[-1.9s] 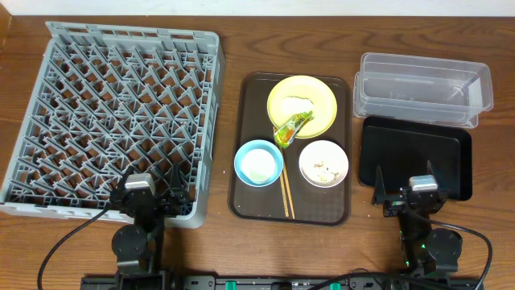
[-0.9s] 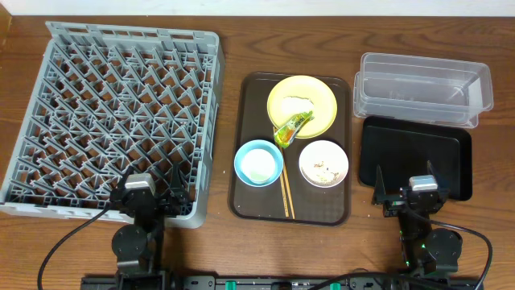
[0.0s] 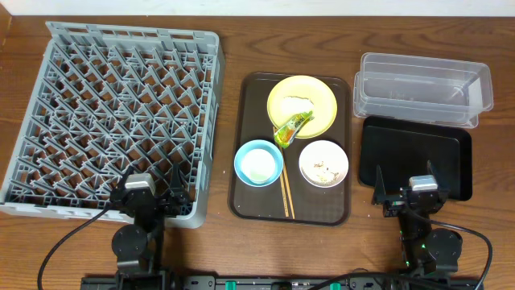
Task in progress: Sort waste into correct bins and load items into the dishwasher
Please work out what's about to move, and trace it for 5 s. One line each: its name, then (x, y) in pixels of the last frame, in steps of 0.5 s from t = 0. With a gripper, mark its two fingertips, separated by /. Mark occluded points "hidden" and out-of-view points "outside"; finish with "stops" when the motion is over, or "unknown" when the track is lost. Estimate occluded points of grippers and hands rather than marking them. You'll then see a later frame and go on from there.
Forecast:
robot's left gripper: (133, 168)/(174, 164) (133, 168)/(174, 164) (133, 168)/(174, 164) (133, 168)/(174, 164) (134, 170)/(174, 164) (134, 173)/(174, 164) (130, 176)/(172, 166) (133, 182)/(174, 172) stops
robot's right gripper: (379, 167)/(425, 162) (379, 167)/(425, 162) (379, 167)/(426, 162) (380, 165)/(427, 161) (384, 163)/(429, 163) (386, 161)/(430, 163) (374, 144)/(417, 142) (357, 133)/(397, 131) (308, 115)/(346, 114) (286, 120)/(318, 126) (285, 119)/(310, 127)

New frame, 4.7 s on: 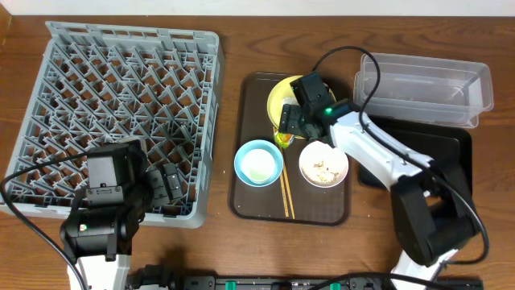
green and yellow snack wrapper: (292, 129) (296, 130) (312, 115) (399, 92) (436, 84) (435, 93) (433, 96) (433, 96) (433, 96) hidden hidden
crumpled white napkin: (296, 106) (291, 103) (290, 102) (290, 102) (290, 102) (290, 102) (290, 102) (300, 90) (315, 72) hidden hidden
robot's right gripper: (285, 121)/(314, 127) (292, 123)/(303, 127) (316, 104)/(316, 104) (424, 68)/(430, 73) (395, 56)/(418, 73) (288, 90)/(318, 85) (285, 100)/(311, 93) (300, 104)/(300, 104) (389, 67)/(392, 68) (404, 70)/(434, 88) (361, 122)/(396, 125)

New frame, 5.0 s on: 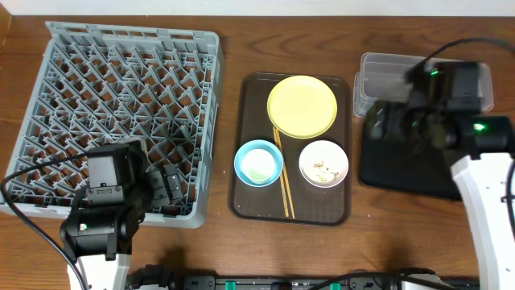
pinkish white bowl: (323, 164) (323, 164) (323, 164) (325, 162) (361, 147) (385, 145) (390, 139) (430, 141) (403, 142) (381, 139) (369, 123)
rice food scraps: (324, 168) hidden hidden hidden hidden (390, 153) hidden (411, 161) (419, 166) (423, 169) (424, 167)
robot's right gripper: (361, 122)/(396, 125) (302, 173)/(328, 164) (291, 178)/(305, 173) (302, 171)/(302, 171) (338, 143)/(338, 143) (371, 137)/(371, 137) (391, 128)/(391, 128) (439, 129)/(439, 129) (418, 125)/(418, 125) (379, 129)/(379, 129) (356, 121)/(356, 121)

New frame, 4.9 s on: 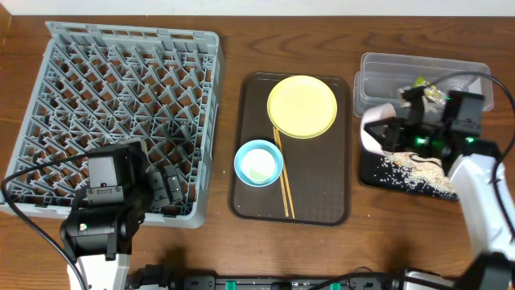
pinkish white bowl: (378, 129) (332, 98) (307, 114) stops
white cup: (258, 164) (258, 164) (258, 164) (258, 164) (258, 164) (258, 164) (261, 166) (265, 158) (269, 144) (272, 130) (273, 130)
robot's left gripper: (133, 187)/(175, 177) (133, 187)/(175, 177) (133, 187)/(175, 177) (133, 187)/(175, 176) (146, 173)/(186, 165) (159, 177)/(196, 169) (161, 177)/(198, 169) (179, 167)/(212, 161) (221, 136)/(238, 140) (258, 127)/(266, 145) (274, 129)/(281, 148)
robot's right gripper: (364, 125)/(364, 125) (308, 111)/(308, 111) (288, 127)/(293, 123) (291, 134)/(305, 125) (293, 150)/(316, 137) (266, 162)/(282, 154) (273, 163)/(273, 163) (297, 120)/(297, 120) (285, 121)/(285, 121) (281, 124)/(281, 124) (280, 126)/(280, 126)

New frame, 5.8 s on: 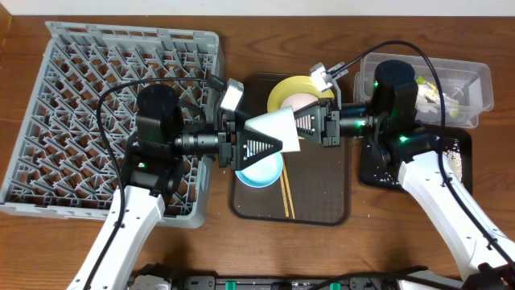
white cup: (274, 130) (268, 126) (262, 122) (246, 120) (204, 130) (150, 146) (153, 167) (157, 173) stops
robot's left gripper: (277, 127)/(282, 143) (278, 127)/(282, 142) (277, 126)/(281, 145) (239, 122)/(251, 127) (185, 142)/(208, 136) (129, 163)/(155, 150) (139, 180)/(164, 166) (136, 182)/(171, 164) (174, 140)/(215, 135) (249, 143)/(286, 154) (268, 173)/(286, 181)
robot's right gripper: (280, 124)/(280, 124) (280, 126)/(280, 124) (281, 126)/(282, 121) (302, 112)/(304, 110) (317, 132)/(327, 133) (348, 146)/(365, 144) (351, 146)/(368, 144) (346, 149)/(373, 145) (350, 147)/(390, 145) (373, 140)/(414, 148) (373, 141)/(414, 149)

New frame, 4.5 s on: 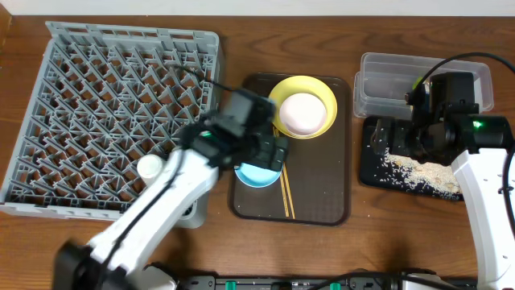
light blue bowl: (258, 164) (258, 164) (256, 163) (246, 164) (229, 137) (184, 111) (178, 114) (172, 113) (160, 121) (155, 133) (156, 135)
robot's left gripper: (249, 143)/(286, 154) (268, 173)/(286, 181) (273, 177)/(275, 179) (264, 177)/(265, 178) (254, 149)/(255, 150) (205, 120)/(207, 120) (188, 109)/(189, 108) (162, 103)/(162, 103) (143, 124)/(146, 120) (121, 143)/(137, 124) (168, 134)/(201, 124)

